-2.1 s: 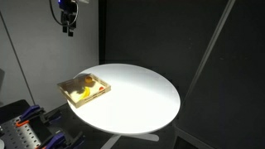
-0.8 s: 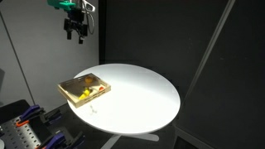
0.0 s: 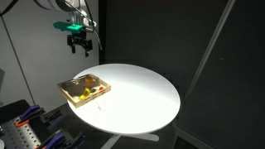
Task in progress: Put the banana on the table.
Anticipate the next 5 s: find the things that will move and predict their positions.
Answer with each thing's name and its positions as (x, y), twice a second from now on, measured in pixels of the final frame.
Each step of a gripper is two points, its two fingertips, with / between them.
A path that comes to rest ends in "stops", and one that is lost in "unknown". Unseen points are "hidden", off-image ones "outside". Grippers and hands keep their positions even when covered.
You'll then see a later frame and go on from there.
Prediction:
gripper: (86, 57)/(74, 54) (88, 67)/(76, 64) (89, 75)/(77, 72) (89, 76)/(77, 73) (88, 76)/(76, 74) (88, 80)/(76, 78) (87, 84)/(74, 82) (87, 86)/(74, 85) (88, 87)/(75, 87) (90, 89)/(77, 89) (90, 92)/(78, 92)

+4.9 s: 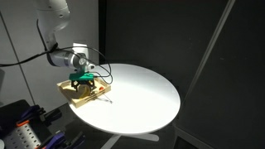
yellow banana: (85, 93) (85, 93) (85, 93) (85, 92) (86, 89) (86, 86) (83, 86) (81, 85) (80, 86) (86, 89) (93, 94)
gripper: (90, 91)/(78, 92) (90, 93)/(78, 94) (91, 92)/(79, 93) (90, 93)/(81, 94) (89, 90)/(84, 91) (91, 83)/(86, 83) (91, 79)/(86, 79) (89, 81)/(83, 80) (90, 85)/(84, 84) (96, 89)/(91, 87) (103, 93)/(99, 91)

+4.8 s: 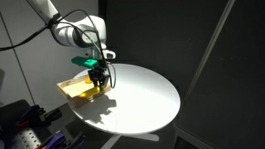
yellow banana: (91, 92) (95, 97) (98, 100) (101, 104) (104, 109) (110, 116) (116, 126) hidden hidden hidden hidden
gripper: (101, 91)/(96, 89) (105, 96)/(100, 93) (109, 99)/(105, 96) (111, 103)/(107, 100) (112, 107)/(108, 104) (111, 111)/(107, 108) (114, 111)/(104, 105) (111, 108)/(100, 102) (103, 97)/(92, 92) (94, 88)/(82, 84) (90, 79)/(78, 76)

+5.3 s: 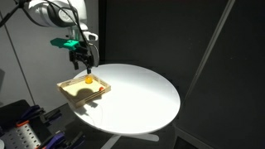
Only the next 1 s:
gripper: (89, 74)/(77, 70) (85, 72)/(75, 68) (83, 73)/(73, 69)

